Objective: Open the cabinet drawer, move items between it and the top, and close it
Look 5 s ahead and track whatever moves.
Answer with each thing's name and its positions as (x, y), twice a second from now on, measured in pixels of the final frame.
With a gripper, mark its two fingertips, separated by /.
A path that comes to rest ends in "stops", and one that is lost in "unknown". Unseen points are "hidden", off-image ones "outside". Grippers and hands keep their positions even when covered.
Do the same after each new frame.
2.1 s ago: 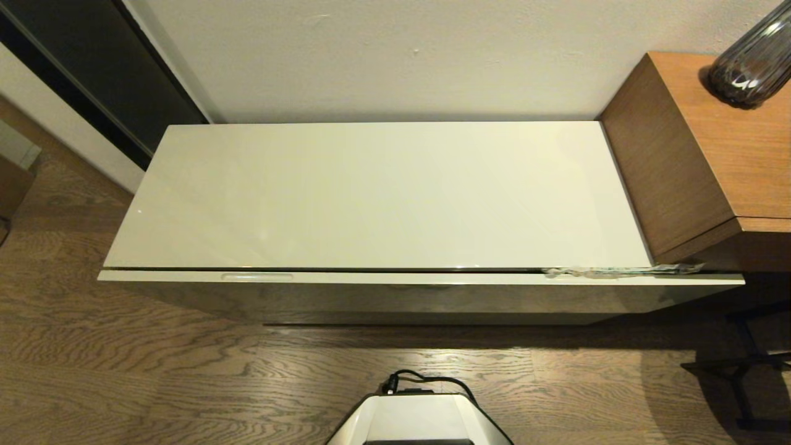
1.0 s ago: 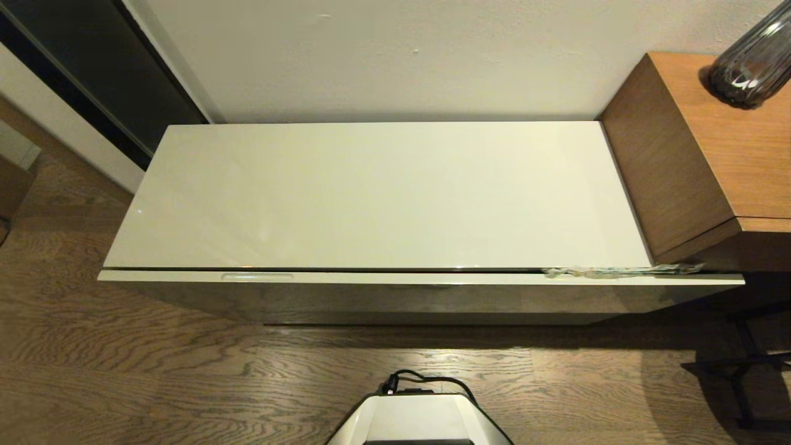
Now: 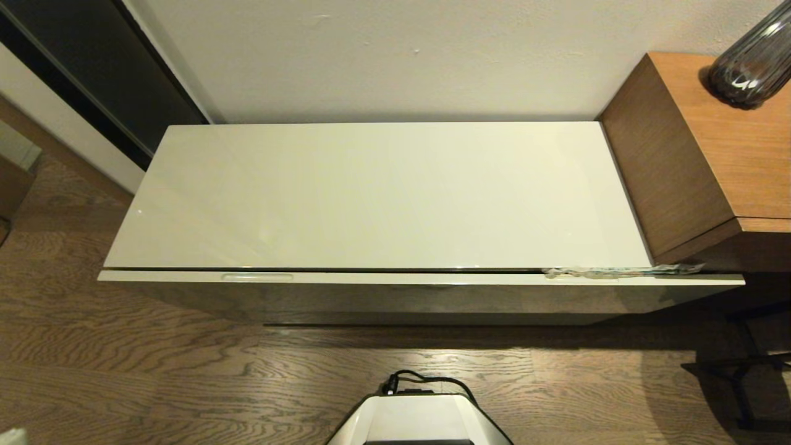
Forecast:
white cabinet drawer: (418, 292) (418, 292) (418, 292) (418, 292) (418, 292) (418, 292) (418, 292) (419, 316) (420, 339) (420, 359) (420, 361)
wrapped white slippers: hidden hidden hidden hidden hidden hidden hidden hidden (233, 318) (223, 351) (222, 358)
green-labelled drink powder bag: (612, 272) (612, 272) (612, 272) (612, 272) (612, 272) (612, 272) (612, 272) (612, 320) (612, 367) (617, 403) (617, 409)
robot's left gripper: (36, 435)/(40, 435) (169, 317)/(172, 317) (244, 289)/(246, 289) (260, 290)/(262, 289) (259, 291)/(261, 291) (263, 283)/(265, 283) (267, 279)/(269, 279) (266, 328)/(268, 328) (244, 410)/(247, 410) outside (209, 410)/(211, 409)

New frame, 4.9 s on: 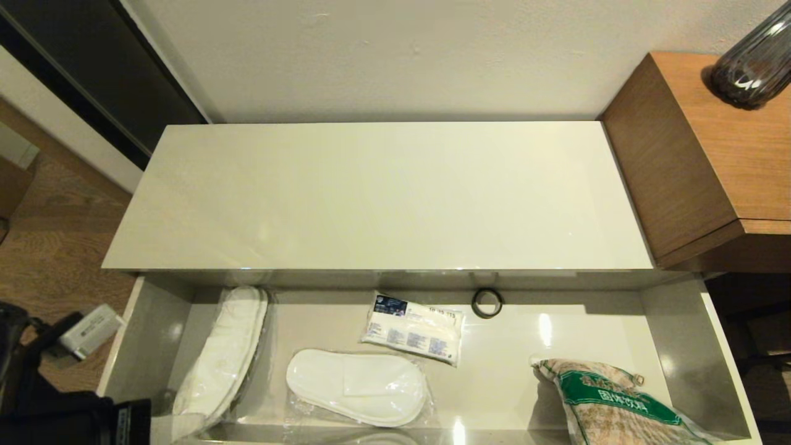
robot's left gripper: (207, 427)/(210, 426) (184, 388)/(186, 387) (44, 416)/(48, 415) outside outside outside (48, 426)/(52, 424) (74, 419)/(78, 417) (147, 387)/(150, 387) (187, 318)/(189, 318) (190, 360)/(192, 361)

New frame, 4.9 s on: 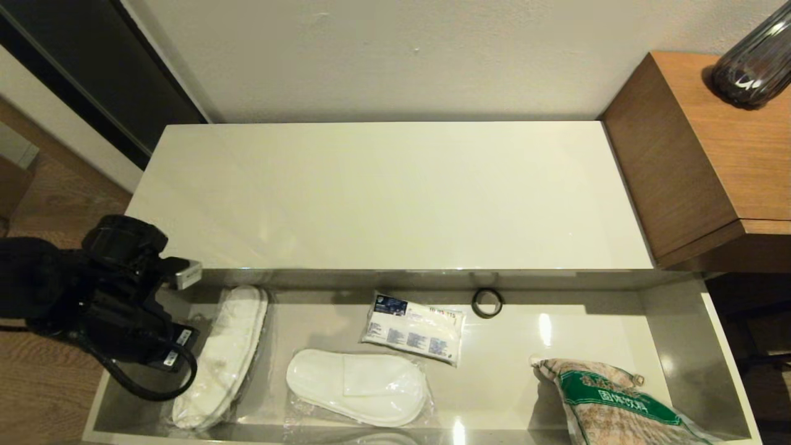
wrapped white slippers: (222, 358) (222, 358) (222, 358) (222, 358) (222, 358) (221, 358) (216, 357) (207, 355) (196, 350) (165, 336) (151, 312)
robot's left gripper: (187, 357)/(189, 358) (227, 340)/(229, 340) (217, 347)/(244, 356) (214, 350)/(255, 363) (219, 334)/(264, 348) (216, 330)/(262, 345) (222, 338)/(256, 348) (232, 336)/(241, 338) (214, 327)/(223, 329) (202, 318)/(211, 321) (201, 240)/(204, 241)

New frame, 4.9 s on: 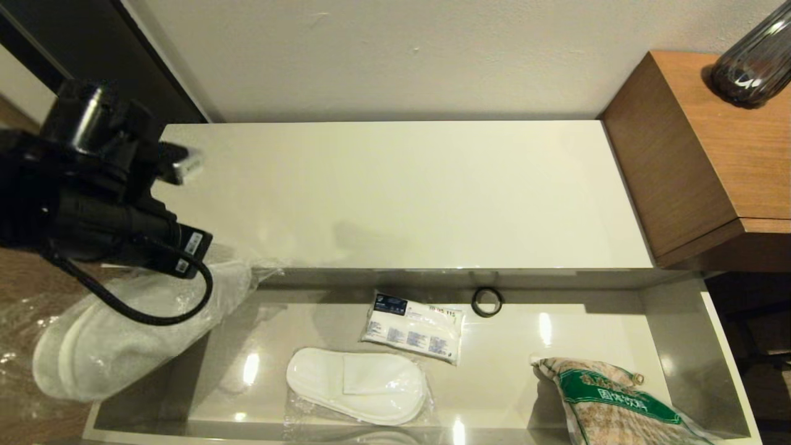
wrapped white slippers: (138, 324) (232, 235) (261, 223) (267, 226) stops
robot's left gripper: (202, 254)/(205, 255) (232, 174)/(235, 175) (276, 190)/(278, 191) (283, 185)/(285, 185) (267, 172)/(269, 173) (216, 198)/(219, 198) (132, 255)/(135, 256) outside outside outside outside

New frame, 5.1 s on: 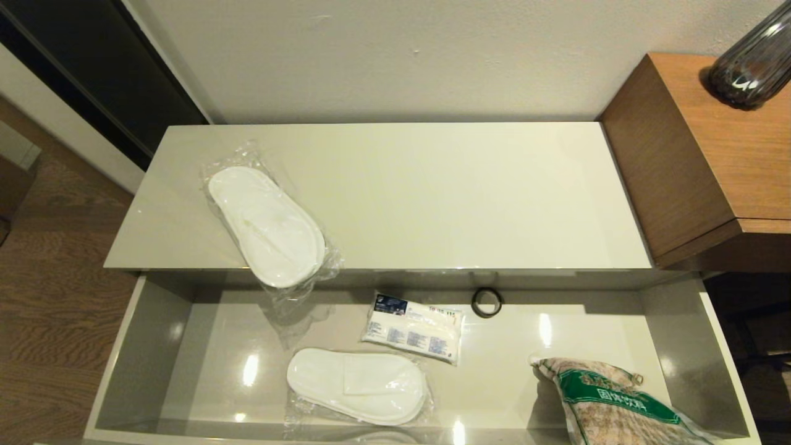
robot's right gripper: outside outside outside outside outside (670, 259)/(672, 258) (620, 380)/(621, 378) (676, 420)/(676, 418) outside outside outside

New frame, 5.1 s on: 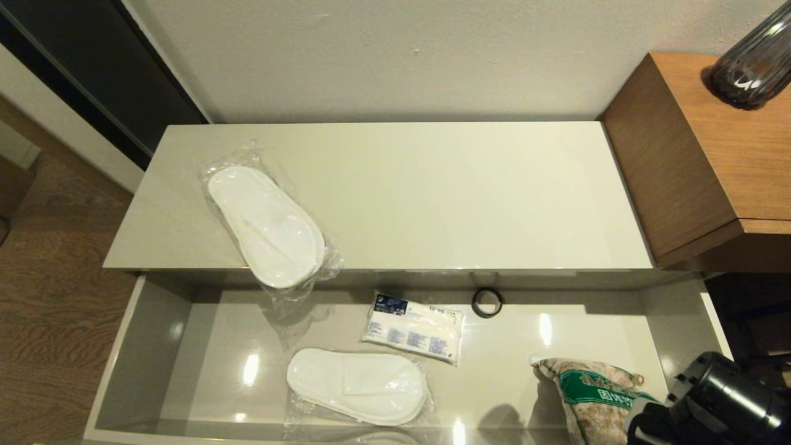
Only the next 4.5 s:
robot's right gripper: outside outside/(660, 439) outside/(667, 432) outside/(655, 420) outside/(653, 420) (594, 444)/(641, 398) (605, 442)/(655, 396) (608, 429)/(662, 388) outside/(676, 404) (602, 444)/(656, 403)

